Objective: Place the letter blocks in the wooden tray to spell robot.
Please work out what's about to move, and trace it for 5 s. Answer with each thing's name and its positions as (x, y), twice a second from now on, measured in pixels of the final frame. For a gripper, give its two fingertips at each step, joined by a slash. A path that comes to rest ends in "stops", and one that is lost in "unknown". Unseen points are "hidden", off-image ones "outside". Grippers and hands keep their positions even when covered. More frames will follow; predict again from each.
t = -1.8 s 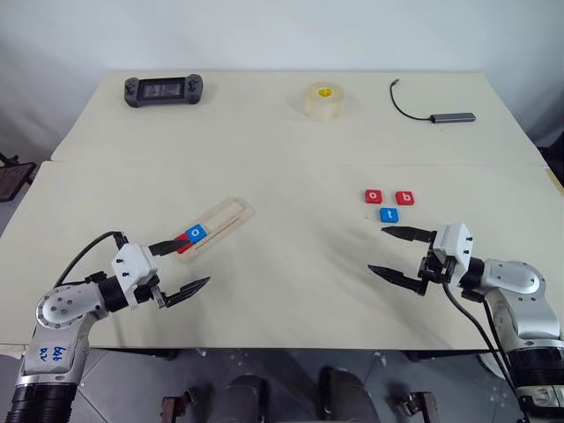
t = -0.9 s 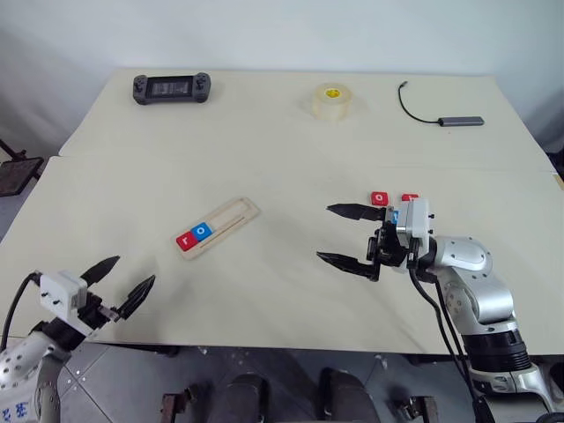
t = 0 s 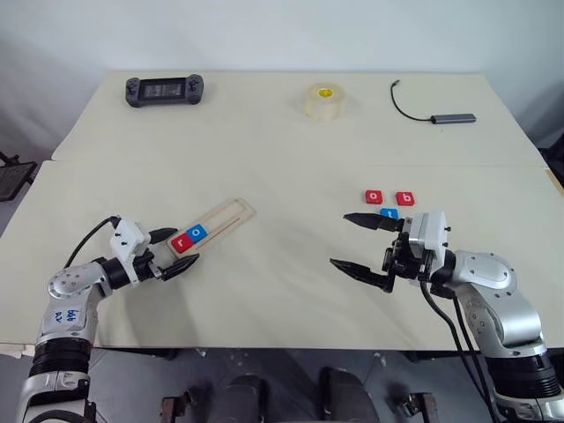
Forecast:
wooden tray: (211, 229) (234, 232) (301, 253) (328, 262) (326, 262) (327, 263) (329, 263) (323, 262) (319, 261) (323, 262) (324, 262)
red letter r block: (182, 243) (204, 243) (267, 253) (293, 256) (291, 256) (292, 257) (292, 257) (287, 257) (284, 257) (287, 257) (289, 257)
blue letter o block: (196, 234) (219, 234) (284, 251) (311, 257) stops
red letter b block: (405, 198) (412, 201) (410, 200) (409, 200) (407, 199) (409, 199) (411, 200) (403, 197) (399, 194) (418, 216) (410, 251)
left gripper: (178, 229)/(200, 254) (202, 232)/(219, 257) (270, 240)/(275, 271) (275, 241)/(277, 277) (250, 231)/(257, 270) (240, 232)/(250, 271) (238, 236)/(250, 275) (239, 235)/(251, 275) (240, 233)/(253, 273) (249, 231)/(259, 272) (256, 229)/(264, 271)
right gripper: (343, 216)/(330, 258) (353, 223)/(338, 265) (418, 254)/(393, 290) (469, 275)/(435, 306) (476, 242)/(437, 266) (438, 208)/(407, 219) (414, 202)/(391, 206) (406, 198)/(390, 200) (402, 192)/(390, 196) (419, 214)/(408, 217) (411, 252)/(391, 254)

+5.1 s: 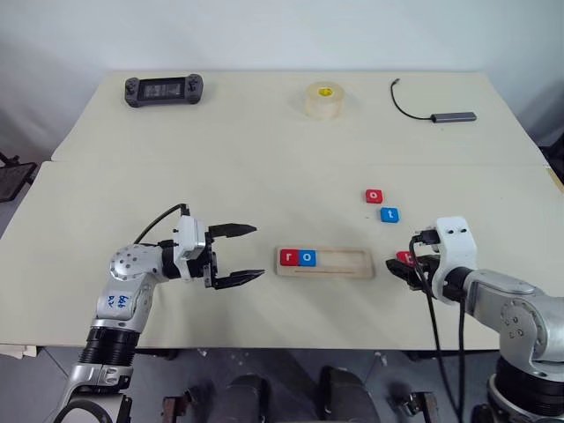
red letter b block: (406, 258) (406, 258) (401, 252) (377, 238) (356, 246) (334, 255) (328, 259) stops
right gripper: (408, 260)/(386, 262) (410, 240)/(401, 271) (399, 237)/(398, 264) (374, 227)/(373, 248) (361, 228)/(359, 255) (347, 229)/(344, 262) (395, 224)/(379, 257) (466, 240)/(432, 265) (452, 226)/(416, 244) (416, 201)/(384, 214) (403, 195)/(373, 206)

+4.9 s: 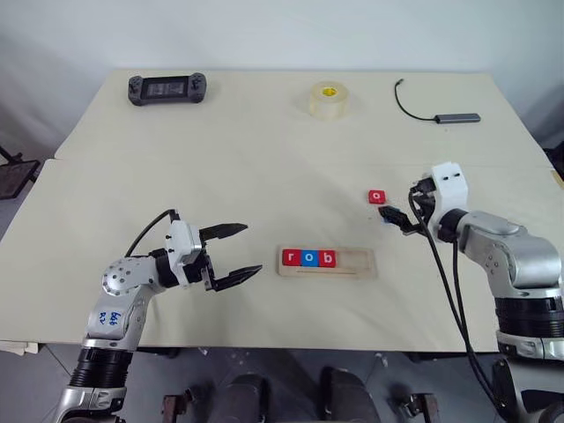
red letter o block: (376, 197) (372, 196) (367, 194) (386, 231) (404, 259) (407, 262) (406, 260) (373, 253) (347, 254) (345, 258) (343, 258)
left gripper: (248, 226)/(263, 266) (249, 224)/(264, 264) (251, 223)/(266, 264) (259, 223)/(271, 263) (265, 223)/(274, 264) (264, 228)/(272, 270) (263, 233)/(271, 276) stops
right gripper: (409, 196)/(378, 208) (379, 194)/(354, 199) (373, 193)/(357, 198) (391, 231)/(378, 235) (416, 259)/(393, 264) (413, 254)/(400, 277) (404, 250)/(402, 275) (368, 244)/(369, 263) (341, 241)/(342, 266) (351, 243)/(351, 268) (354, 253)/(354, 264)

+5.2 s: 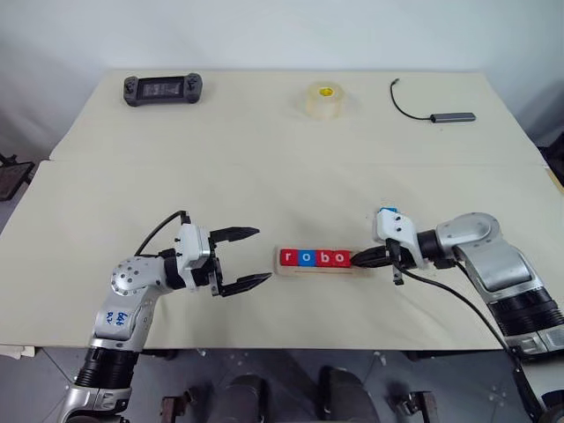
blue letter t block: (389, 214) (389, 215) (390, 215) (394, 217) (396, 215) (412, 219) (410, 237) (408, 254) (397, 260) (368, 256) (356, 257)
left gripper: (260, 230)/(272, 274) (261, 228)/(273, 271) (261, 226)/(273, 268) (264, 226)/(274, 267) (262, 231)/(274, 272) (269, 227)/(279, 271) (271, 227)/(280, 270) (272, 227)/(282, 270) (271, 228)/(280, 270) stops
right gripper: (350, 259)/(351, 263) (375, 247)/(365, 253) (410, 232)/(387, 243) (425, 215)/(393, 226) (400, 214)/(387, 217) (415, 219)/(402, 223) (416, 231)/(406, 246) (417, 242)/(409, 268) (402, 247)/(397, 274) (366, 246)/(366, 267) (352, 245)/(354, 270)

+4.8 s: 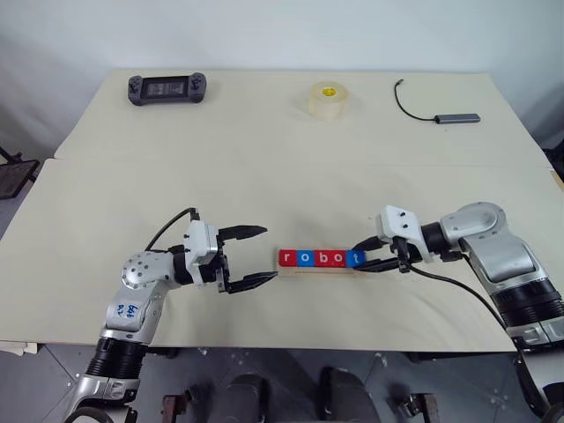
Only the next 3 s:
left gripper: (268, 229)/(279, 272) (267, 229)/(278, 273) (265, 229)/(277, 272) (259, 230)/(270, 272) (255, 230)/(266, 272) (256, 231)/(268, 273) (237, 232)/(247, 275)
right gripper: (352, 249)/(353, 268) (352, 238)/(355, 274) (366, 257)/(366, 265) (376, 253)/(376, 258) (379, 250)/(380, 253) (374, 267)/(374, 270) (404, 243)/(400, 275)

